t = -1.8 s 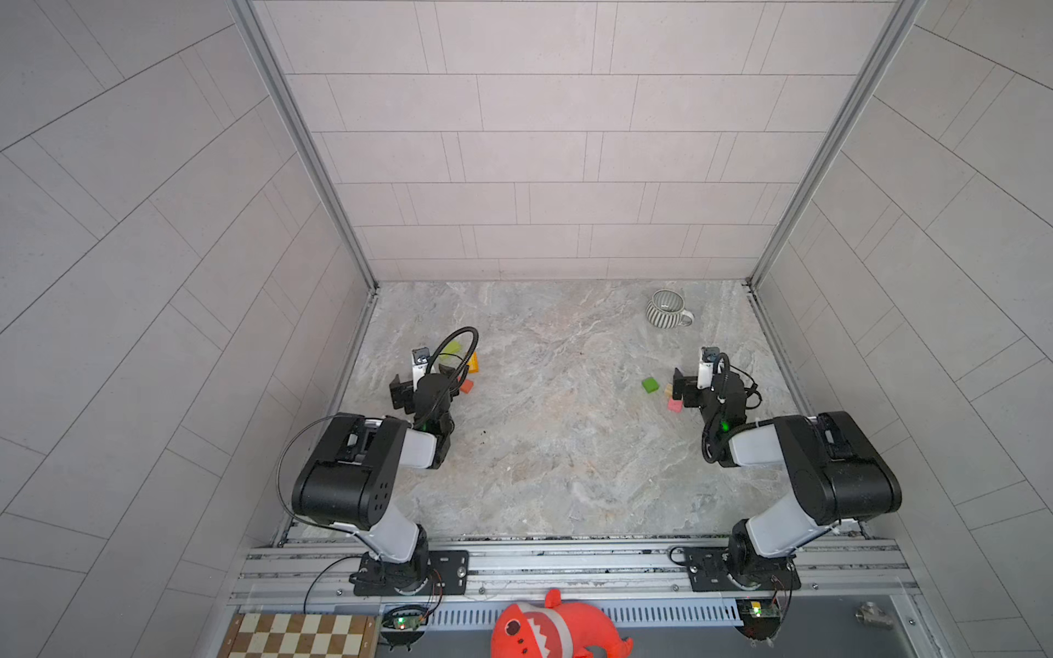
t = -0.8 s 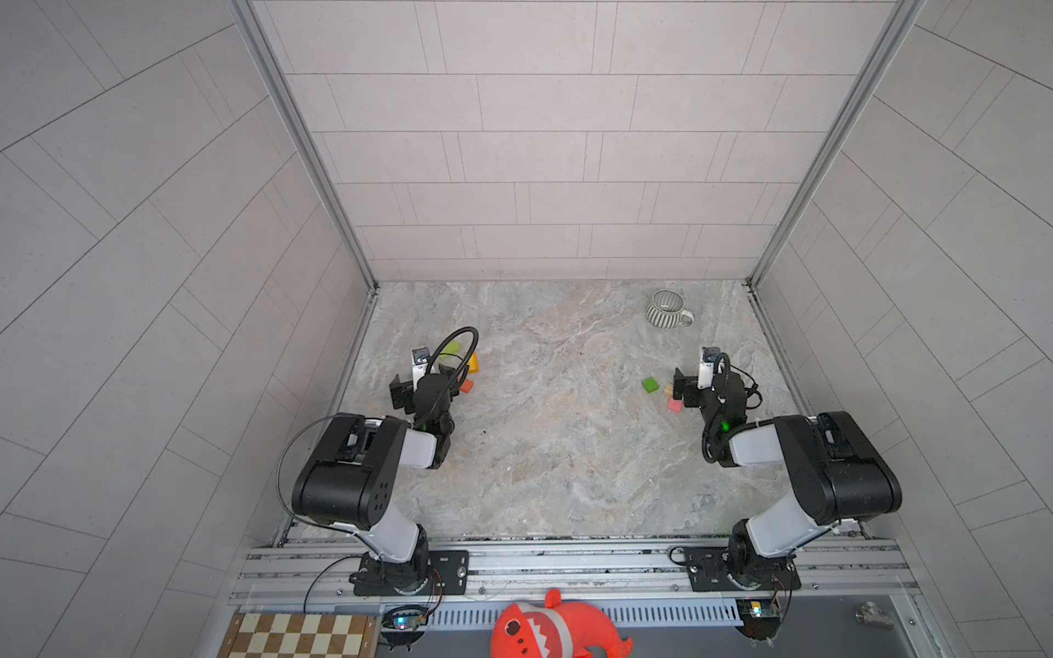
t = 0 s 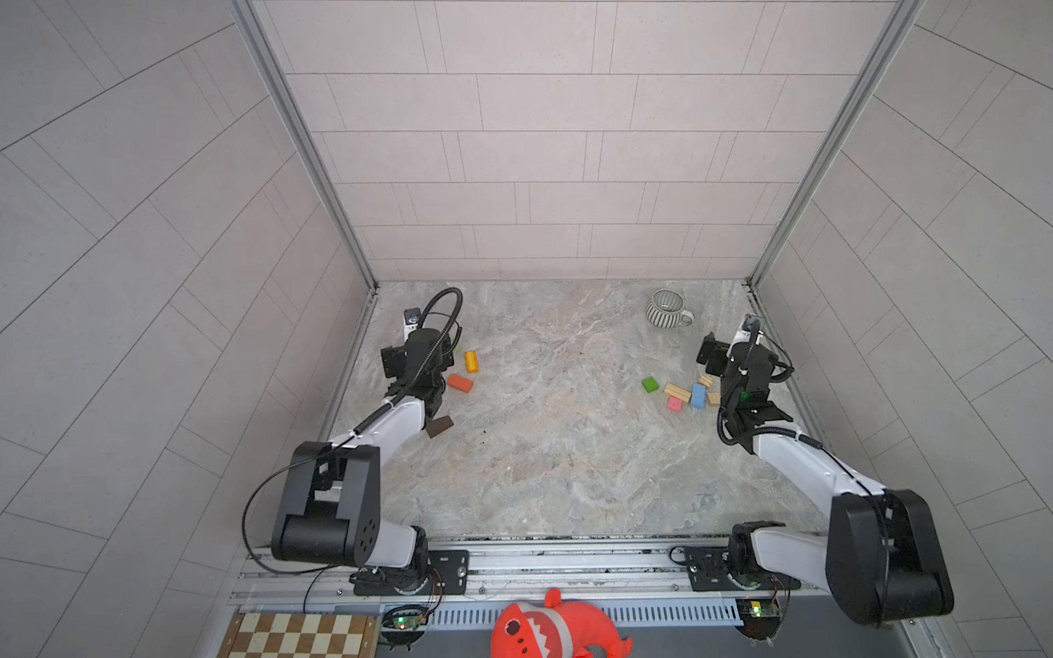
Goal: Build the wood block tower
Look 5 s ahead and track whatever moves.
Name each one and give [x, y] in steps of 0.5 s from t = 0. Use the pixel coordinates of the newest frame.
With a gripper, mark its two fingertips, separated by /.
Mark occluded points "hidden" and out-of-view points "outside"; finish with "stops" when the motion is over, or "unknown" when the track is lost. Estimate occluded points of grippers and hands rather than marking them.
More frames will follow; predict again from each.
yellow-orange cylinder block: [472, 360] [472, 360] [472, 360] [472, 360] [472, 360] [478, 361] [488, 362] [498, 364] [526, 381] [531, 388] [535, 395]
left gripper: [393, 349]/[441, 342] [415, 337]/[456, 331] [433, 347]/[469, 342] [447, 354]/[477, 350] [457, 357]/[480, 353] [467, 358]/[487, 355] [478, 359]/[498, 357] [489, 360]/[508, 359] [516, 378]/[537, 378] [518, 384]/[544, 384] [520, 390]/[551, 390]
right gripper: [709, 336]/[750, 347] [681, 332]/[722, 342] [654, 337]/[692, 345] [643, 339]/[680, 345] [643, 339]/[680, 345] [649, 346]/[684, 353] [659, 357]/[693, 366] [670, 368]/[701, 378] [678, 392]/[708, 401] stops

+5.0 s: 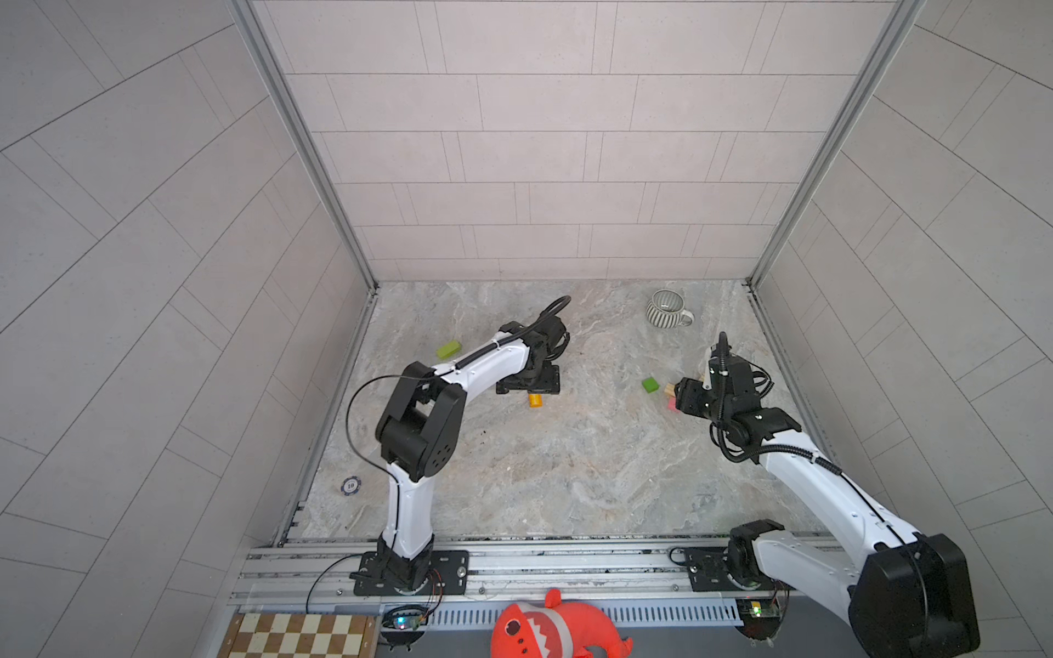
light blue block: hidden hidden hidden [698, 395] [691, 392] [675, 386] [659, 380] [619, 379] [574, 383] [557, 384] [553, 385]
left gripper: [520, 390]/[551, 390] [509, 416]/[538, 416] [502, 432]/[530, 432] [501, 435]/[529, 435] [497, 436]/[525, 435] [495, 435]/[523, 434] [492, 435]/[520, 432] [488, 438]/[515, 434] [484, 442]/[511, 437] [481, 439]/[507, 434] [489, 431]/[511, 426]
right gripper: [680, 400]/[709, 408] [675, 396]/[707, 402] [680, 391]/[710, 396] [689, 389]/[713, 393] [683, 387]/[703, 391] [666, 381]/[686, 385] [650, 375]/[670, 379] [610, 376]/[629, 378] [565, 381]/[584, 381] [549, 384]/[567, 383] [550, 384]/[566, 383]

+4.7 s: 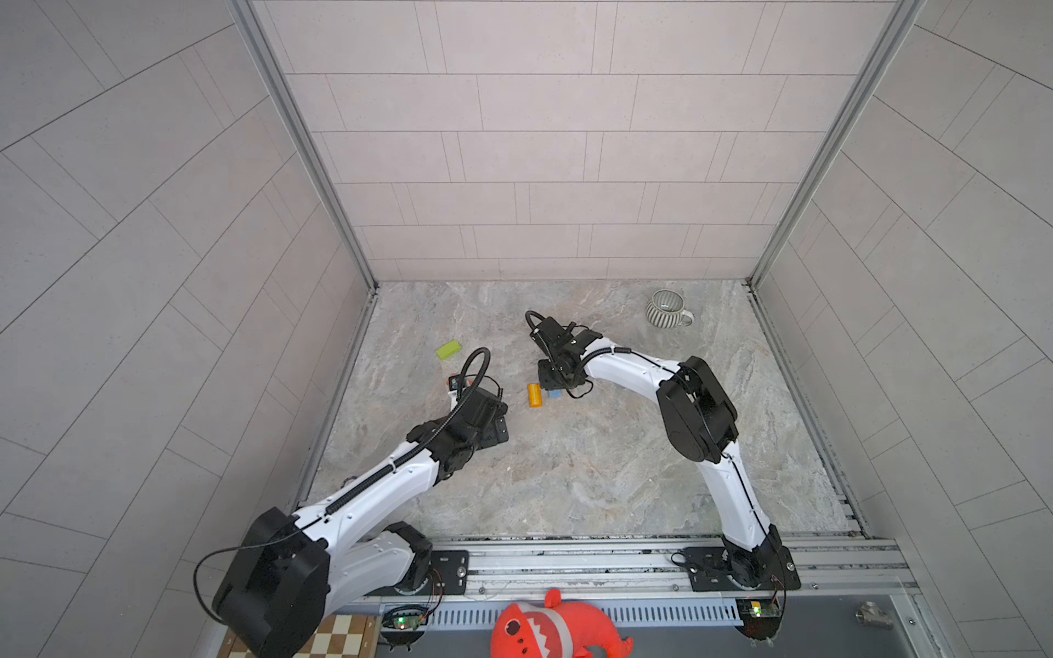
left gripper: [479, 438]/[505, 433] [495, 427]/[514, 421] [512, 417]/[524, 410] [528, 406]/[533, 398] [532, 402]/[537, 393] [536, 397]/[541, 389] [536, 393]/[543, 385] [515, 408]/[528, 401] [496, 434]/[513, 426] [492, 440]/[510, 433] [492, 441]/[510, 434]
right gripper: [545, 385]/[563, 383] [553, 383]/[568, 383] [562, 382]/[573, 383] [571, 380]/[577, 383] [573, 378]/[580, 382] [576, 376]/[582, 380] [584, 373]/[591, 377] [623, 378]/[633, 385] [657, 392]/[672, 403] [661, 387]/[685, 398] [661, 387]/[689, 398]

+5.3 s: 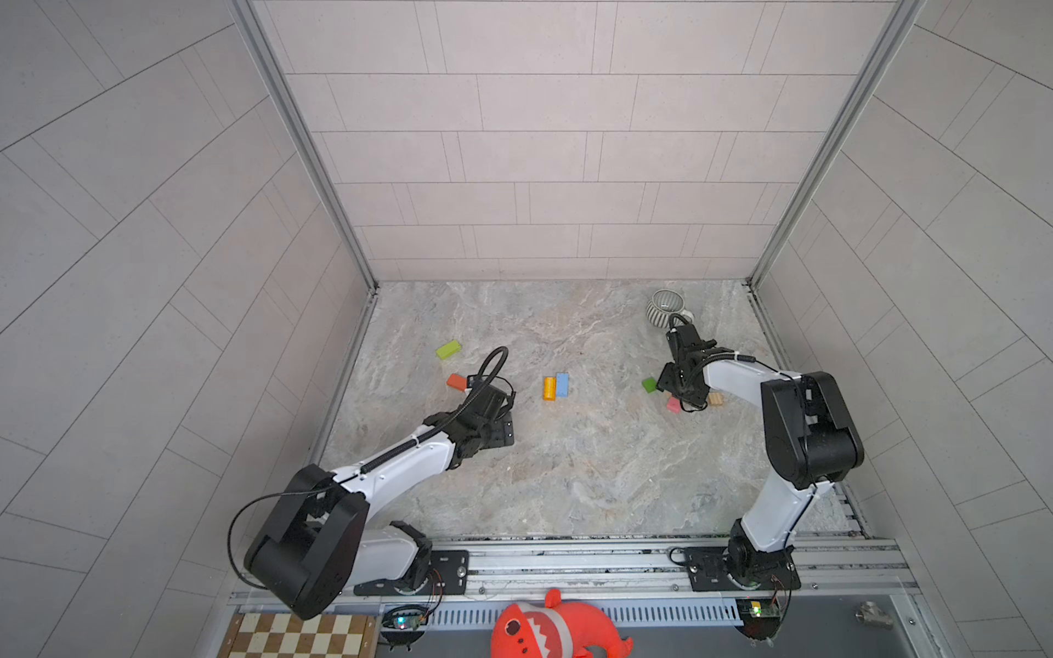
left gripper: [492, 441]/[510, 434] [492, 441]/[510, 434] [491, 438]/[510, 432] [483, 425]/[503, 418] [479, 423]/[499, 416] [477, 424]/[497, 418] [477, 424]/[497, 418] [477, 424]/[497, 418] [476, 422]/[498, 415] [466, 414]/[492, 407] [462, 398]/[491, 395]
right gripper: [663, 387]/[689, 398] [658, 382]/[684, 392] [639, 375]/[664, 383] [573, 378]/[598, 377] [549, 380]/[575, 375] [543, 381]/[570, 375] [543, 382]/[569, 375] [542, 381]/[569, 374] [538, 381]/[573, 373] [562, 380]/[593, 374] [591, 390]/[614, 396]

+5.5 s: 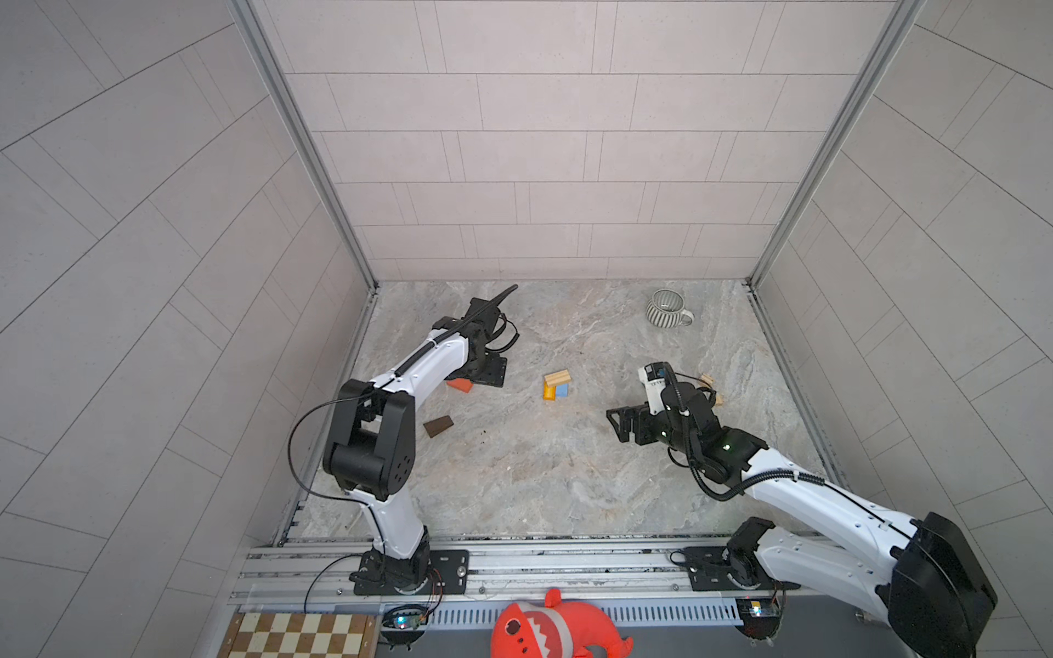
red-orange rectangular block: [459, 383] hidden [459, 383] [459, 383] [460, 381] hidden hidden hidden hidden hidden [555, 390]
left gripper: [467, 378]/[500, 383] [452, 383]/[480, 392] [447, 381]/[475, 387] [447, 379]/[473, 387] [449, 376]/[473, 384] [481, 375]/[505, 382] [526, 388]/[552, 393] [546, 398]/[572, 401] [551, 395]/[577, 398] [547, 392]/[573, 395] [544, 389]/[570, 393]

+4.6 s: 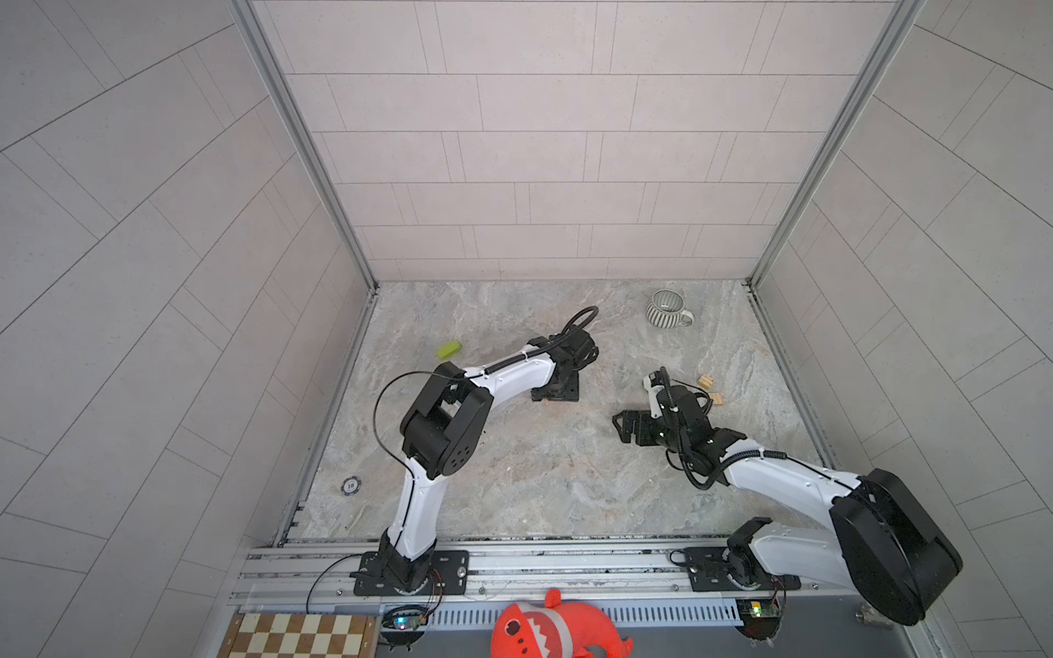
left gripper: [546, 392]/[573, 395] [543, 389]/[570, 392] [535, 390]/[575, 393] [524, 386]/[565, 388] [503, 427]/[536, 425] [494, 450]/[524, 447] [490, 458]/[520, 455] [489, 458]/[519, 454] [481, 461]/[511, 456] [472, 464]/[502, 459] [468, 467]/[497, 461]
right gripper: [612, 418]/[625, 441] [612, 418]/[625, 441] [612, 418]/[625, 441] [630, 403]/[640, 426] [663, 402]/[668, 421] [665, 404]/[679, 415] [662, 404]/[683, 410] [663, 402]/[682, 408] [654, 393]/[672, 399] [598, 361]/[616, 364] [560, 371]/[578, 372]

